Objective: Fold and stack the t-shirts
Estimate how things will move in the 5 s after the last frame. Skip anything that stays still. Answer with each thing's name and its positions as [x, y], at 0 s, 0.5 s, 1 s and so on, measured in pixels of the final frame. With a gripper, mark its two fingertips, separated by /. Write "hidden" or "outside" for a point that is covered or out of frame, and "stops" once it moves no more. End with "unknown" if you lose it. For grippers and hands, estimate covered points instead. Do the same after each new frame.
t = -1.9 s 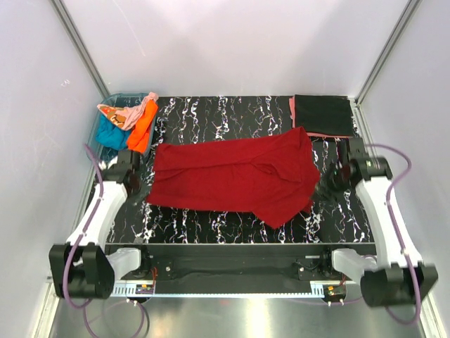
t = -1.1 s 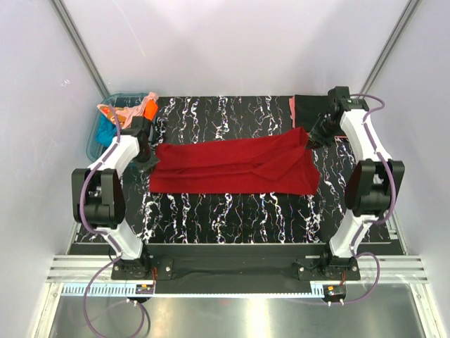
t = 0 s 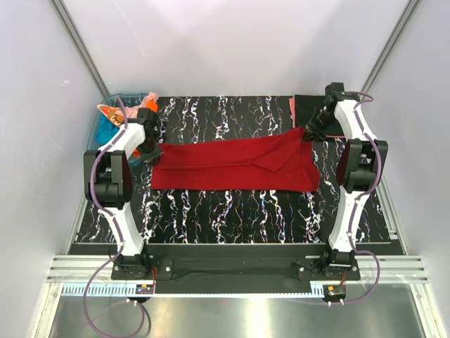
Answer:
left gripper: [162, 151]/[160, 154] [170, 158]/[166, 162] [178, 165]/[172, 170] [183, 168]/[179, 172] [182, 167]/[177, 171] [180, 163]/[174, 168] [191, 164]/[184, 168] [196, 165]/[188, 168] stops
right gripper: [302, 138]/[304, 140] [287, 153]/[294, 157] [272, 167]/[283, 172] [267, 157]/[276, 165] [268, 152]/[271, 154] [262, 140]/[266, 142] [280, 143]/[286, 148] [290, 144]/[296, 149] [294, 144]/[297, 146] [291, 133]/[294, 135] [285, 136]/[289, 139]

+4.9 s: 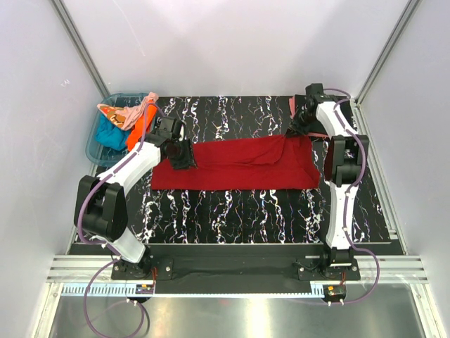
left gripper: [196, 165]/[188, 168] [197, 165]/[188, 168] [197, 164]/[188, 166] [197, 164]/[188, 166] [196, 163]/[187, 165] [195, 162]/[182, 164] [195, 155]/[177, 155] [192, 159]/[169, 157] [200, 158]/[180, 152] [210, 173]/[191, 163] [212, 175]/[190, 164]
right gripper: [285, 134]/[288, 136] [284, 146]/[294, 151] [263, 160]/[272, 167] [265, 158]/[270, 161] [256, 142]/[259, 144] [265, 150]/[276, 154] [263, 153]/[280, 161] [251, 152]/[272, 161] [243, 148]/[266, 160] [244, 144]/[268, 155] [244, 147]/[268, 157]

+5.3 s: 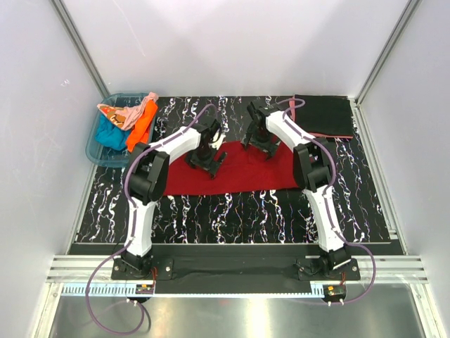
red t-shirt: [236, 165] [230, 172] [224, 179] [224, 180] [223, 175] [220, 156] [220, 156] [220, 156] [220, 156] [220, 156] [224, 159]
left gripper: [213, 176]/[189, 164] [223, 178]/[201, 173] [235, 179]/[214, 181] [239, 164]/[220, 163] [238, 150]/[221, 149] [229, 122]/[213, 129] [219, 136]/[201, 138] [189, 164]/[171, 168] [171, 186]/[153, 192] [171, 193]/[160, 198] [177, 202]/[172, 205]
right gripper: [245, 148]/[268, 158] [241, 138]/[265, 147] [238, 128]/[262, 136] [276, 139]/[297, 150] [295, 159]/[316, 172] [282, 168]/[309, 183] [249, 185]/[273, 197] [226, 202]/[245, 213] [208, 214]/[222, 223] [205, 217]/[215, 223] [218, 223]/[222, 227]

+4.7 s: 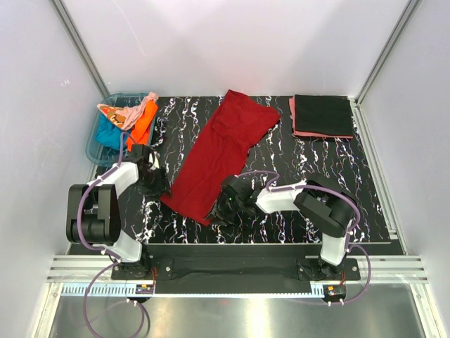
red t-shirt: [220, 156] [226, 161] [236, 179] [237, 180] [237, 180] [237, 180] [235, 179] [234, 161] stops
left gripper: [170, 194]/[162, 198] [182, 208]/[178, 210] [202, 234]/[198, 236] [209, 233]/[196, 237] [219, 199]/[205, 200] [224, 179]/[207, 179] [222, 164]/[204, 166] [222, 149]/[204, 153] [215, 169]/[197, 173] [209, 201]/[195, 205] [207, 214]/[195, 218]
right gripper: [206, 218]/[212, 223] [226, 227]/[229, 230] [260, 246]/[263, 248] [257, 246]/[271, 248] [260, 224]/[278, 230] [253, 194]/[273, 198] [245, 167]/[266, 168] [248, 149]/[268, 152] [255, 172]/[273, 177] [256, 208]/[270, 215] [256, 222]/[266, 228]

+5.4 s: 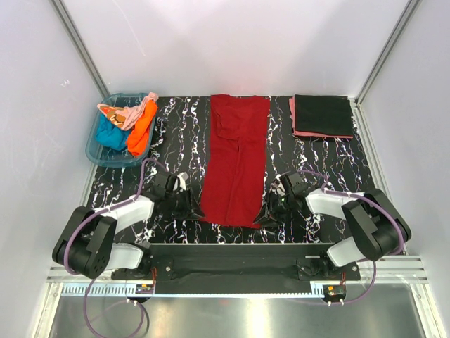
red t-shirt: [235, 161] [235, 166] [235, 169] [235, 157] [236, 150] stops
left gripper: [205, 216]/[199, 219] [205, 229]/[201, 231] [204, 226]/[201, 229] [210, 187]/[207, 189] [212, 165]/[210, 167] [212, 161]/[210, 163] [212, 157]/[210, 159] [213, 151]/[206, 154] [207, 144]/[194, 149] [217, 153]/[203, 157] [220, 149]/[205, 153]
right gripper: [255, 223]/[261, 226] [261, 229]/[264, 231] [264, 227]/[267, 229] [260, 186]/[263, 188] [258, 164]/[261, 166] [258, 160]/[260, 162] [258, 156]/[260, 157] [259, 156]/[262, 158] [264, 152]/[273, 156] [255, 155]/[266, 158] [251, 152]/[264, 155]

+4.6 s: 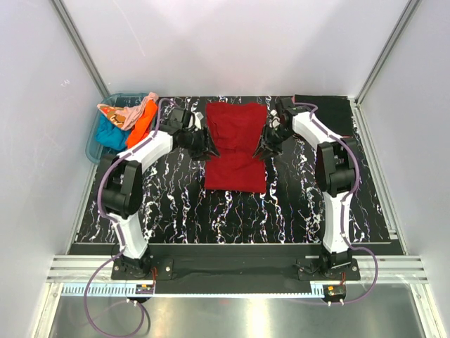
left gripper: [219, 156]/[206, 159] [221, 148]/[205, 151] [216, 155]/[205, 156] [214, 154]/[205, 155] [212, 154]/[208, 155] [212, 150]/[209, 151] [212, 146]/[209, 146] [210, 146]/[206, 147] [214, 148]/[205, 150] [225, 156]/[218, 159] [229, 161]/[224, 163]
right gripper: [252, 156]/[264, 159] [250, 151]/[264, 154] [254, 153]/[266, 155] [255, 152]/[264, 154] [258, 152]/[262, 154] [259, 152]/[262, 154] [261, 146]/[264, 147] [263, 147]/[267, 148] [260, 151]/[268, 154] [244, 175]/[250, 175] [236, 186]/[242, 185]

